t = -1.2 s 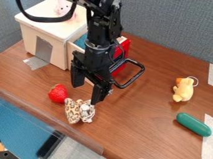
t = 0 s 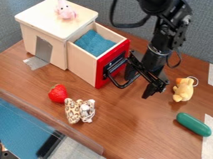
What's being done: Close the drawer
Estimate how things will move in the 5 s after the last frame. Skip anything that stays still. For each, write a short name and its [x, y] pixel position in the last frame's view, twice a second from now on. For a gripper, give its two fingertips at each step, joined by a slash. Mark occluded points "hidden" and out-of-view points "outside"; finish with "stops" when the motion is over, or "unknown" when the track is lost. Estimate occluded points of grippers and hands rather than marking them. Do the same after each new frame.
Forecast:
red-fronted wooden drawer: [95, 54] [95, 54] [95, 54] [92, 52] [86, 48] [79, 44] [75, 42] [64, 36] stops
black robot gripper: [127, 80]/[144, 98] [130, 79]/[145, 96] [129, 78]/[140, 91] [128, 74]/[134, 80] [122, 68]/[127, 73] [113, 66]/[118, 70] [108, 64]/[112, 69] [96, 56]/[102, 60] [99, 51]/[111, 58] [102, 47]/[120, 56] [104, 44]/[125, 55]

